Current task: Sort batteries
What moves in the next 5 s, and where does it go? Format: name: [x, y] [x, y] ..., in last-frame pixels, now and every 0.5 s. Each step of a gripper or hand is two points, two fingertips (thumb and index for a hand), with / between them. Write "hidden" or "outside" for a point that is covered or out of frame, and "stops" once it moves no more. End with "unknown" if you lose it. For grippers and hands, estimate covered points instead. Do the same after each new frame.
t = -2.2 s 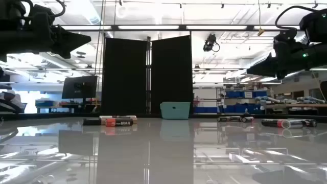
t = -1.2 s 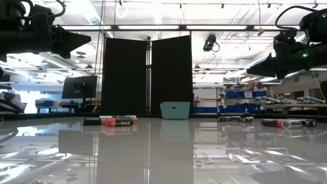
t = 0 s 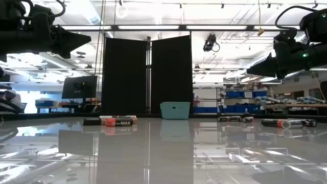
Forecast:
white battery: [106, 118] [106, 118] [106, 118] [106, 118] [106, 118] [106, 118] [106, 118] [106, 118] [105, 118] [101, 112] [87, 83]
robot's left gripper: [91, 40]/[91, 39] [91, 40]/[91, 39] [90, 33]/[90, 33] [96, 21]/[96, 21] [107, 34]/[107, 34] [108, 74]/[108, 73] [101, 103]/[102, 102] [103, 115]/[104, 116] [103, 123]/[103, 124] [98, 121]/[98, 121] [86, 81]/[86, 80]

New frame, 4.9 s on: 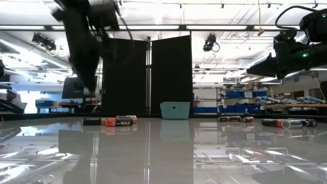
white battery: [92, 92] [75, 64] hidden hidden hidden hidden hidden hidden hidden hidden hidden
robot's left gripper: [91, 89]/[92, 89] [39, 58]/[40, 56] outside outside outside outside outside outside [98, 57]/[98, 56] [101, 86]/[101, 86] [96, 104]/[97, 103]

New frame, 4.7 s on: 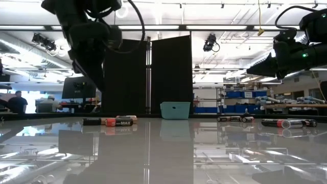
black and copper battery: [95, 122] [95, 122] [94, 122] [94, 122] [113, 98] [137, 79] [167, 89] [175, 106] [176, 107] hidden hidden
human hand: outside outside outside outside outside outside outside outside [3, 3]/[54, 41] [6, 36]/[50, 72] [14, 78]/[54, 105]
robot's left gripper: [103, 90]/[103, 90] [94, 111]/[96, 109] [95, 121]/[97, 121] [91, 126]/[92, 126] [97, 94]/[97, 93] [140, 80]/[141, 80] [167, 91]/[167, 91] [172, 107]/[173, 107] [170, 109]/[171, 109] [170, 109]/[170, 109] [169, 117]/[169, 117]

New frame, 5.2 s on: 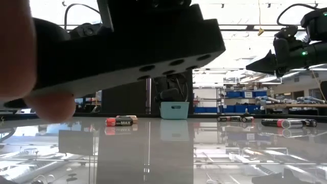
human hand: [18, 91]/[59, 114] [81, 4]/[86, 45] outside outside outside outside outside outside outside outside outside
robot's left gripper: [169, 117]/[170, 117] [170, 107]/[172, 107] [180, 90]/[181, 90] [191, 82]/[191, 82] [204, 72]/[204, 72] [219, 58]/[219, 58] [214, 69]/[215, 69] [196, 72]/[196, 72] [184, 78]/[184, 78] [142, 66]/[142, 65] [133, 69]/[133, 68]
robot's right gripper: [246, 68]/[247, 69] [246, 68]/[247, 69] [246, 68]/[247, 69] [246, 68]/[247, 69] [246, 68]/[247, 69] [246, 68]/[247, 69] [246, 68]/[247, 69] [246, 68]/[247, 69] [246, 67]/[246, 68] [246, 44]/[246, 45] [245, 43]/[245, 44]

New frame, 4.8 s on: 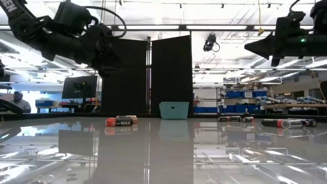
robot's left gripper: [133, 68]/[133, 67] [133, 70]/[133, 70] [136, 60]/[136, 60] [134, 55]/[134, 55] [135, 72]/[136, 72] [144, 75]/[144, 75] [144, 76]/[145, 76] [154, 68]/[154, 68] [164, 70]/[164, 70] [166, 74]/[166, 74] [166, 75]/[165, 75]
robot's right gripper: [244, 47]/[244, 47] [244, 42]/[244, 43] [237, 50]/[237, 50] [233, 49]/[233, 49] [233, 48]/[233, 48] [232, 51]/[232, 51] [230, 58]/[230, 59] [240, 73]/[240, 74] [253, 98]/[251, 99] [257, 114]/[251, 111] [257, 123]/[250, 121]

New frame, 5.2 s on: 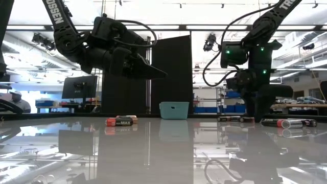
black and red battery: [247, 120] [246, 120] [245, 120] [239, 120] [236, 120] [237, 120] [236, 113] [257, 89] hidden hidden hidden
robot's right gripper: [258, 123]/[252, 122] [257, 122]/[255, 121] [264, 122]/[259, 121] [248, 117]/[243, 116] [236, 115]/[232, 114] [239, 124]/[235, 123] [234, 114]/[233, 114] [259, 90]/[258, 91] outside outside outside

